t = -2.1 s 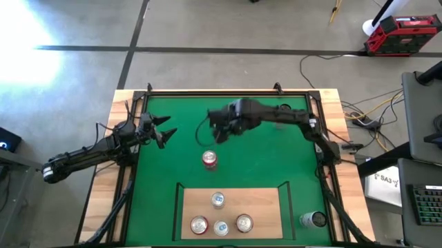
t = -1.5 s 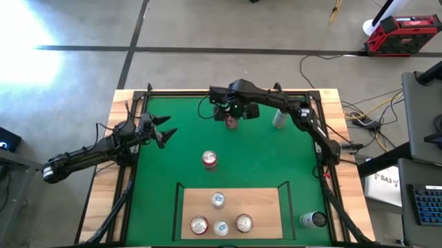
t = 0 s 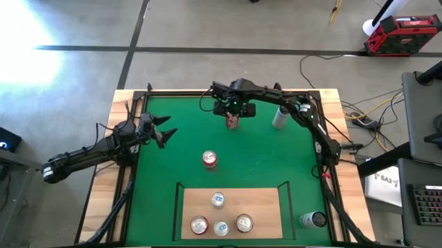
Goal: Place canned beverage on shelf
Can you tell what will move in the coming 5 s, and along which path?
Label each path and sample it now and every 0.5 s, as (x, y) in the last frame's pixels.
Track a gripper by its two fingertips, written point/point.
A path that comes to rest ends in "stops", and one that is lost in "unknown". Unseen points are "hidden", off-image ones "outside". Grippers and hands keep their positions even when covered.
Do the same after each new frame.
red soda can: (232, 120) (238, 142) (241, 158) (244, 171) (246, 170) stops
robot's right gripper: (224, 114)/(236, 116) (229, 137)/(242, 136) (231, 159)/(246, 159) (233, 169)/(248, 170) (235, 169)/(249, 170) (239, 169)/(253, 171) (237, 170)/(253, 171) (241, 168)/(260, 168) (264, 140)/(283, 140) (279, 114)/(297, 111) (275, 112)/(291, 109)

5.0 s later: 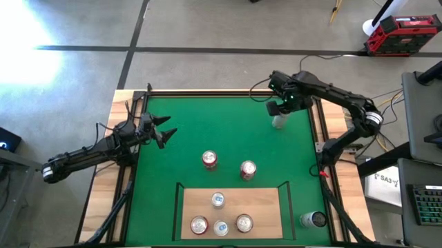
white can with black lid: (282, 116) (282, 120) (282, 125) (277, 138) (272, 151) (270, 157) (271, 158) (271, 160) (273, 160) (274, 160) hidden
robot's right gripper: (275, 112)/(291, 109) (273, 114)/(286, 111) (274, 120)/(285, 122) (267, 138)/(276, 146) (266, 152)/(270, 163) (264, 156)/(268, 167) (263, 154)/(270, 167) (260, 153)/(274, 165) (264, 160)/(281, 155) (264, 160)/(279, 154) (264, 164)/(276, 162)

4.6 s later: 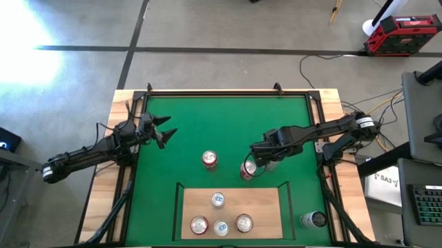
robot's right gripper: (265, 160)/(277, 155) (263, 165)/(275, 164) (265, 172)/(279, 171) (259, 187)/(272, 185) (266, 203)/(281, 202) (263, 213)/(278, 212) (263, 217)/(277, 217) (267, 222)/(282, 222) (267, 221)/(282, 221) (265, 223)/(283, 222) (265, 226)/(282, 225)

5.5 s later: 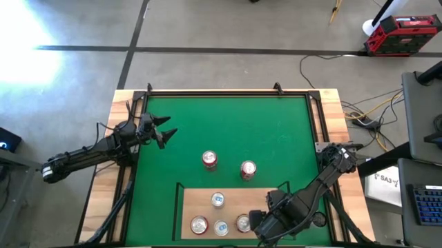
white can with black lid: (313, 220) (313, 220) (313, 220) (313, 220) (313, 220) (313, 220) (313, 220) (313, 220) (313, 220) (311, 214) (307, 191)
robot's right gripper: (266, 228)/(282, 227) (266, 229)/(281, 228) (264, 229)/(281, 227) (266, 222)/(285, 219) (275, 211)/(295, 211) (311, 214)/(332, 223) (310, 221)/(330, 230) (309, 218)/(328, 228) (307, 220)/(322, 227) (307, 218)/(321, 225) (300, 191)/(313, 195)

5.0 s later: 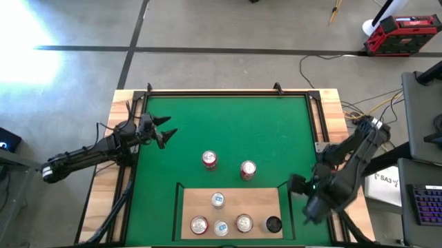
white can with black lid: (307, 191) (292, 164) (271, 160) (269, 164) (267, 166) (269, 165) (269, 166) (269, 167) (269, 169) hidden hidden
robot's right gripper: (300, 191)/(313, 195) (290, 163)/(303, 164) (268, 160)/(279, 154) (260, 165)/(270, 158) (257, 168)/(267, 162) (258, 167)/(269, 162) (259, 169)/(271, 163) (257, 167)/(275, 170) (259, 166)/(273, 177) (261, 167)/(270, 175) (259, 168)/(271, 172)

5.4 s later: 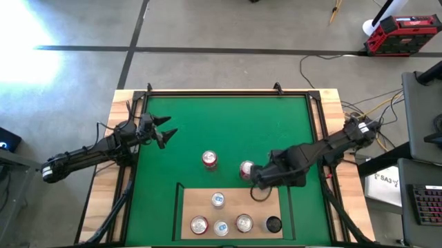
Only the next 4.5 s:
robot's right gripper: (263, 183)/(277, 184) (263, 198)/(277, 197) (262, 201)/(276, 200) (263, 206)/(277, 205) (263, 207)/(276, 206) (263, 208)/(277, 207) (263, 204)/(281, 202) (258, 196)/(276, 191) (247, 175)/(264, 170) (240, 170)/(256, 165)

